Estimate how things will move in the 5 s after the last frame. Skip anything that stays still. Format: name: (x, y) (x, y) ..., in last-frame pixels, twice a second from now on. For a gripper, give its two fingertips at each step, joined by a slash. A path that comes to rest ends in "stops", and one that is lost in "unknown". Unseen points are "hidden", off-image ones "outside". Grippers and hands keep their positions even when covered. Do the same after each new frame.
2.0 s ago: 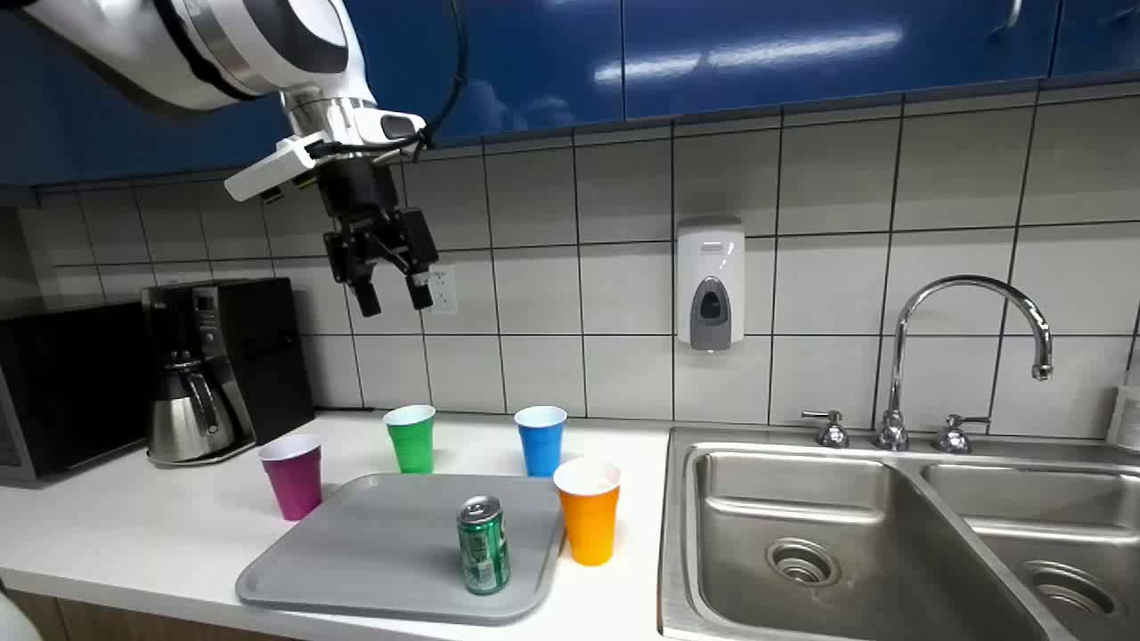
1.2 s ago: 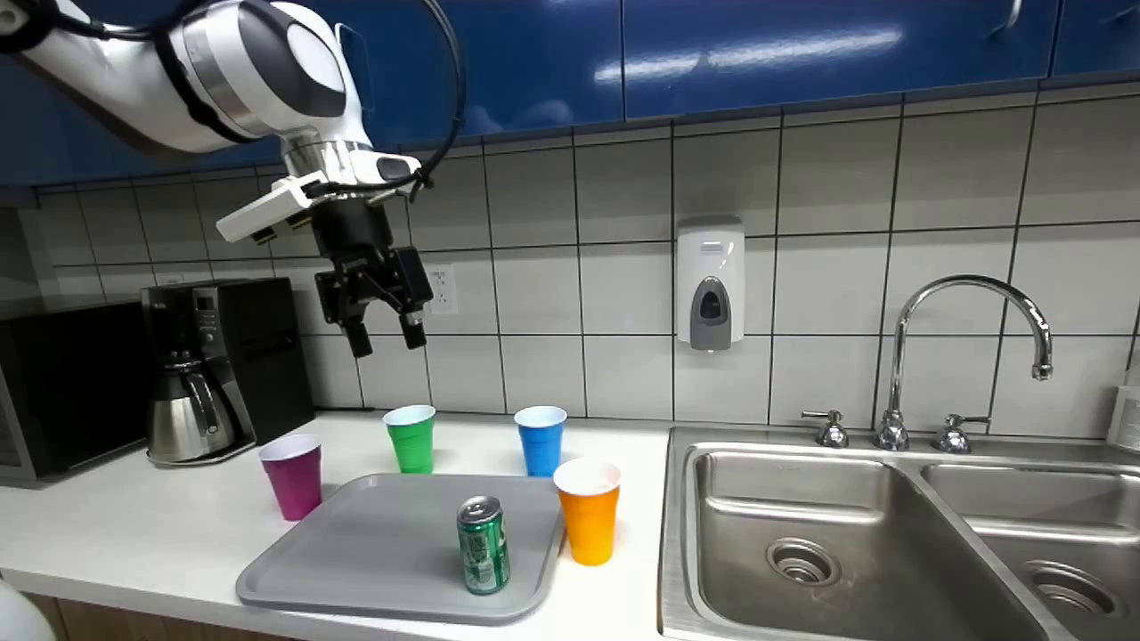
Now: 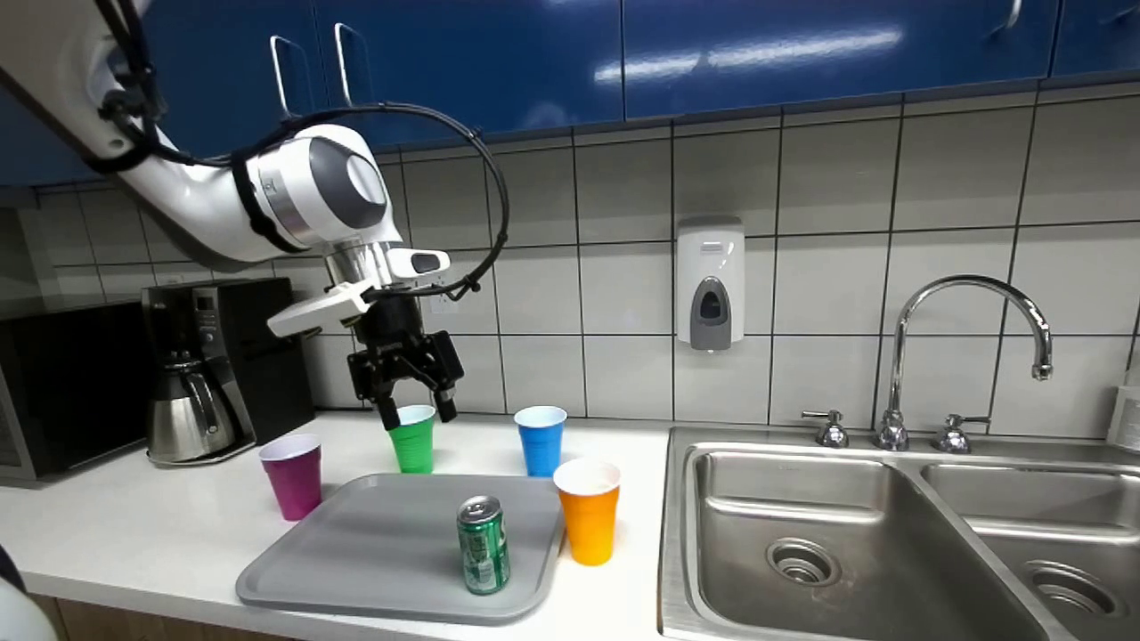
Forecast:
gripper: (450, 418)/(396, 427) (476, 431)/(422, 441) (500, 429)/(448, 439) (515, 426)/(467, 435) (526, 423)/(481, 430) (533, 417)/(490, 422) (539, 416)/(497, 421) (541, 426)/(507, 429) (532, 431)/(522, 432) (531, 429)/(530, 429) (532, 416)/(531, 416)

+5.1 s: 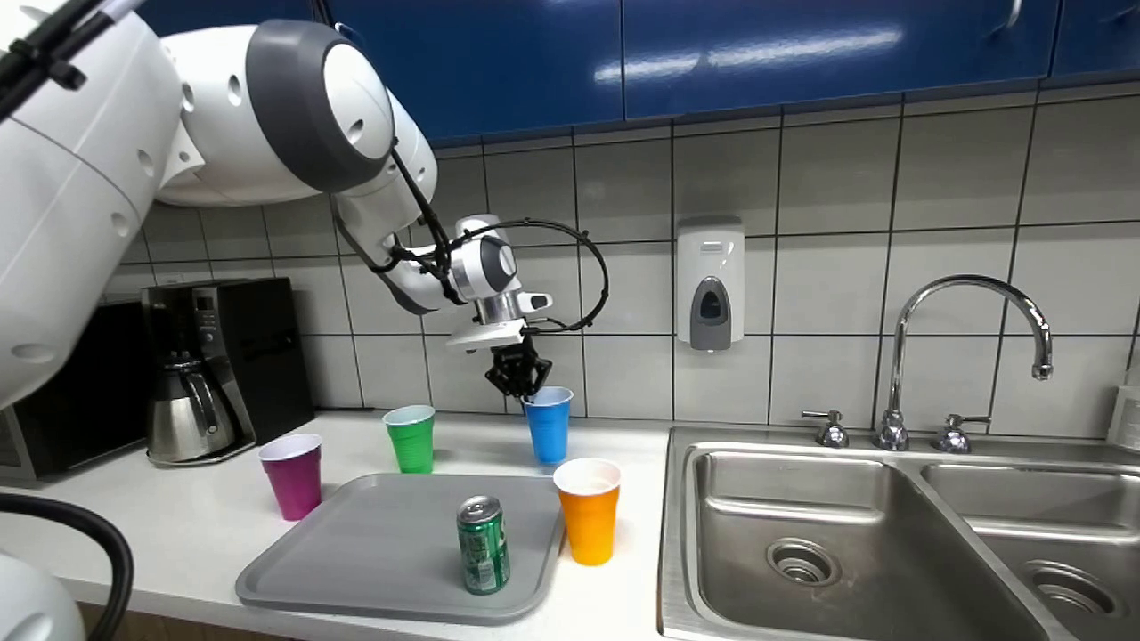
blue plastic cup: (549, 424) (543, 419) (533, 427) (515, 438) (496, 452) (487, 465) (484, 476) stops
gripper: (532, 414)/(531, 414) (527, 410)/(526, 410) (516, 417)/(515, 417) (498, 426)/(497, 426) (474, 441)/(473, 441) (466, 456)/(465, 457) (465, 464)/(463, 464) (478, 461)/(455, 467) (489, 442)/(439, 455) (484, 416)/(434, 428) (469, 405)/(419, 415)

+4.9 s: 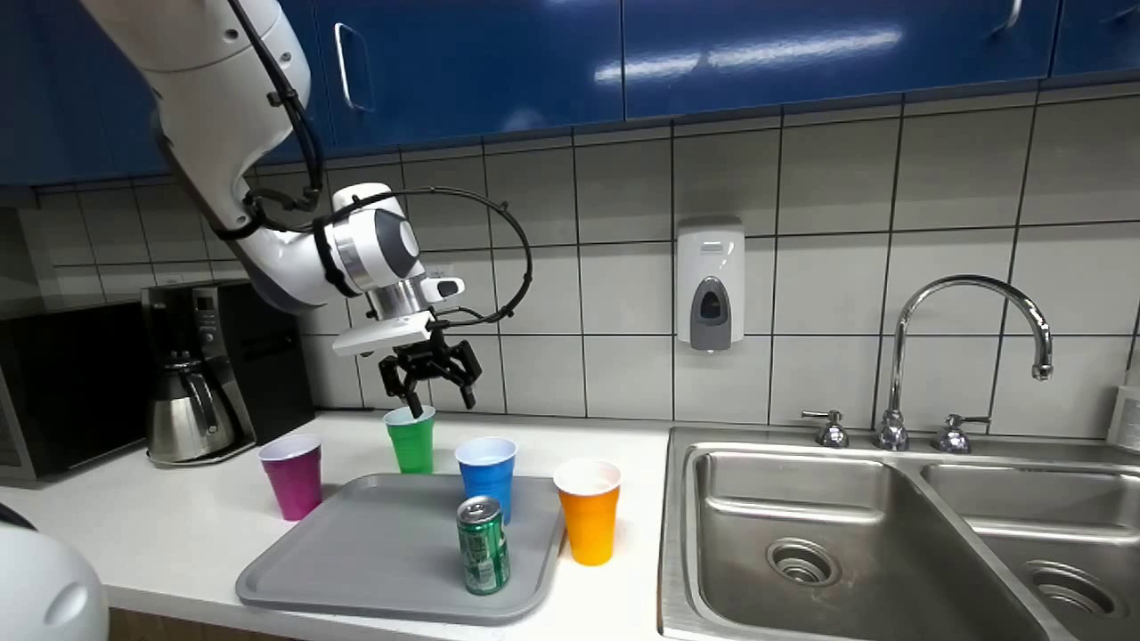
gripper: (471, 406)/(421, 416) (461, 399)/(413, 406) (459, 404)/(412, 410) (459, 403)/(412, 409) (459, 404)/(412, 410) (458, 412)/(412, 418) (457, 411)/(412, 415) (454, 409)/(410, 413) (453, 414)/(410, 417) (454, 421)/(412, 425) (447, 428)/(423, 430)

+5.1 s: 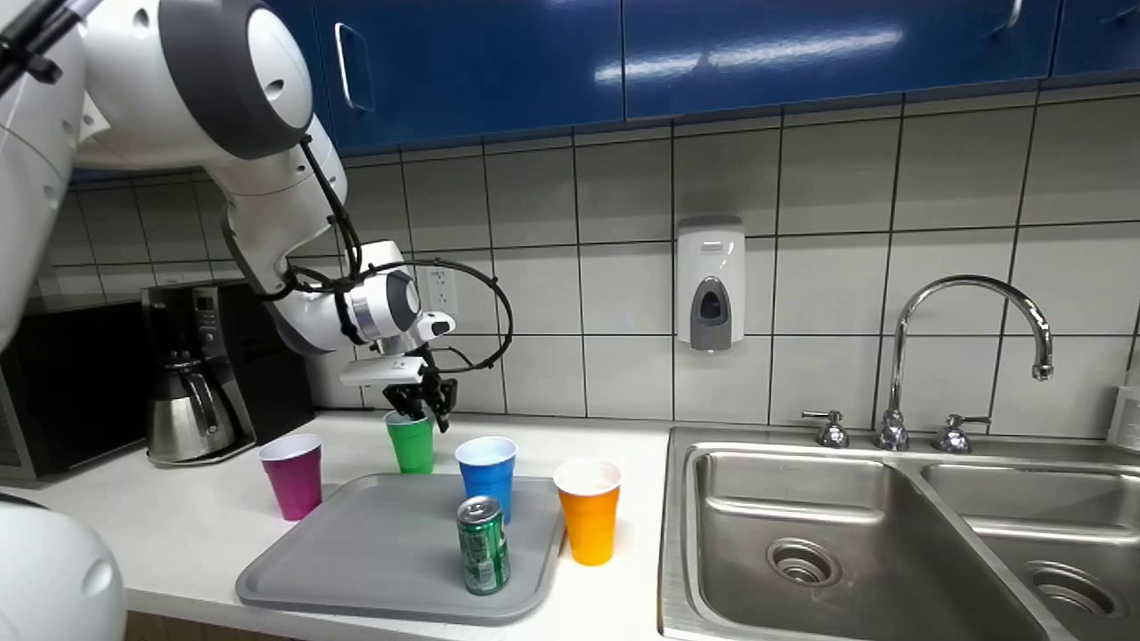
green plastic cup: (411, 438) (415, 440) (415, 436) (412, 425) (408, 415) (400, 423) (396, 443) (391, 450) (385, 454) (381, 464) (378, 474)
gripper: (446, 429)/(425, 430) (436, 425)/(434, 425) (436, 422)/(434, 422) (437, 411)/(435, 411) (432, 401)/(429, 400) (424, 407)/(421, 407) (420, 432)/(417, 432) (416, 434)/(414, 434) (410, 433)/(407, 433) (407, 445)/(404, 446) (411, 456)/(396, 456)

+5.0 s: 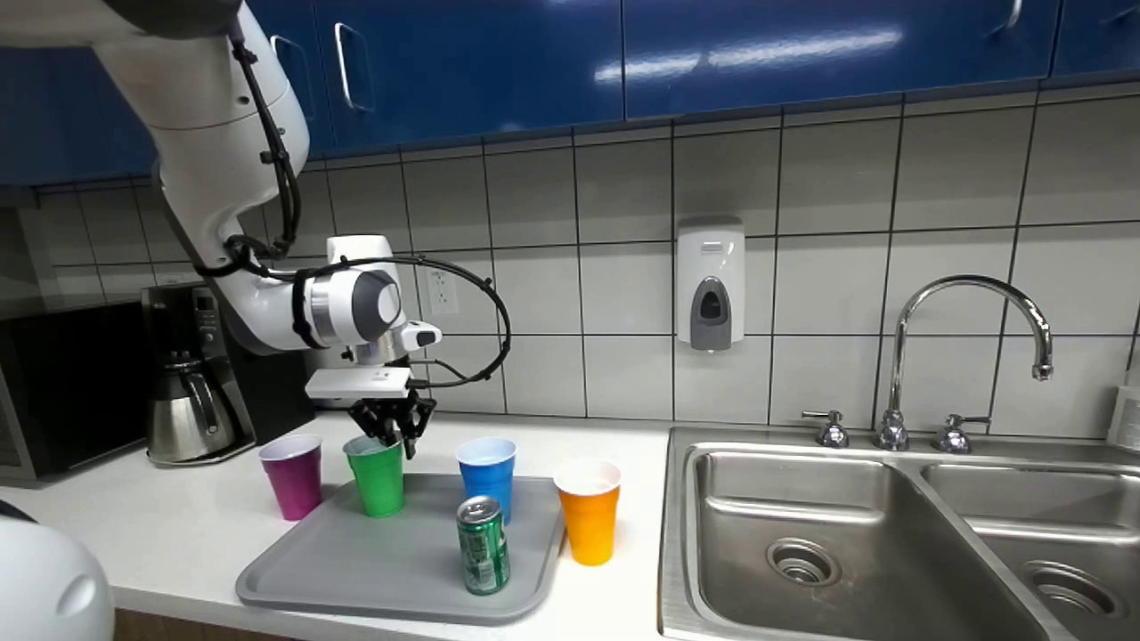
gripper: (411, 456)/(396, 456) (426, 447)/(381, 449) (431, 418)/(378, 421) (425, 410)/(372, 413) (424, 410)/(371, 413) (424, 410)/(371, 413) (424, 410)/(371, 413) (404, 409)/(351, 411) (341, 409)/(288, 412) (316, 414)/(262, 419) (300, 433)/(244, 438)

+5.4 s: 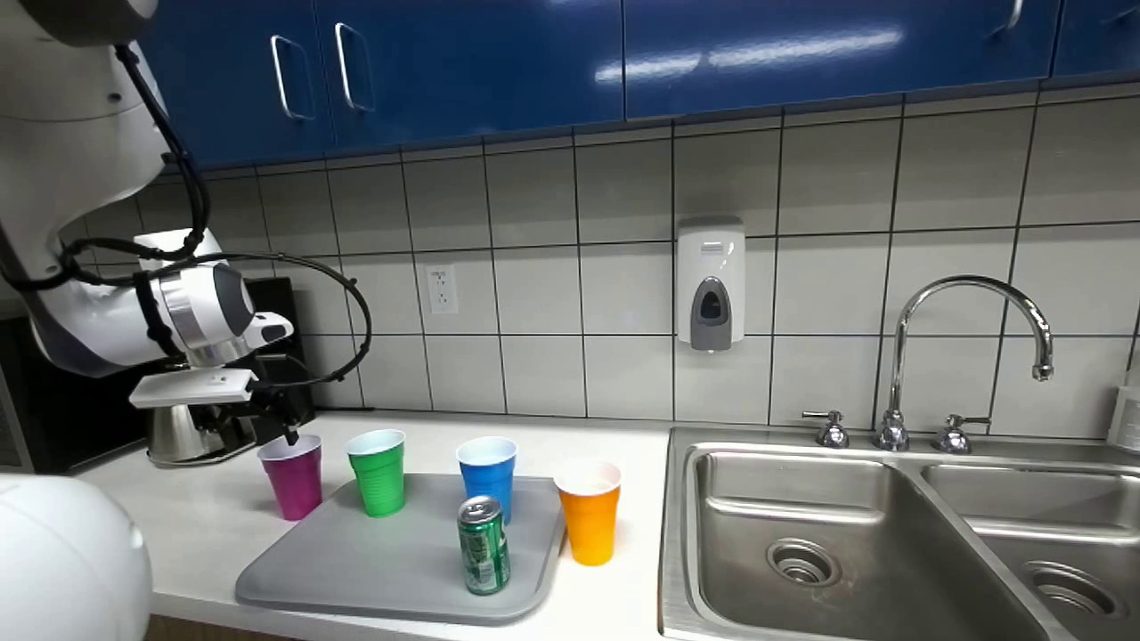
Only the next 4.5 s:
purple plastic cup: (294, 475) (294, 475) (294, 475) (294, 475) (294, 475) (300, 474) (298, 464) (294, 452) (289, 442) (283, 446)
gripper: (293, 439)/(236, 446) (298, 441)/(240, 451) (302, 449)/(244, 461) (302, 457)/(246, 469) (288, 466)/(266, 471) (282, 467)/(279, 467) (281, 463)/(278, 463) (275, 450)/(273, 450) (271, 434)/(268, 435) (263, 439)/(261, 439)

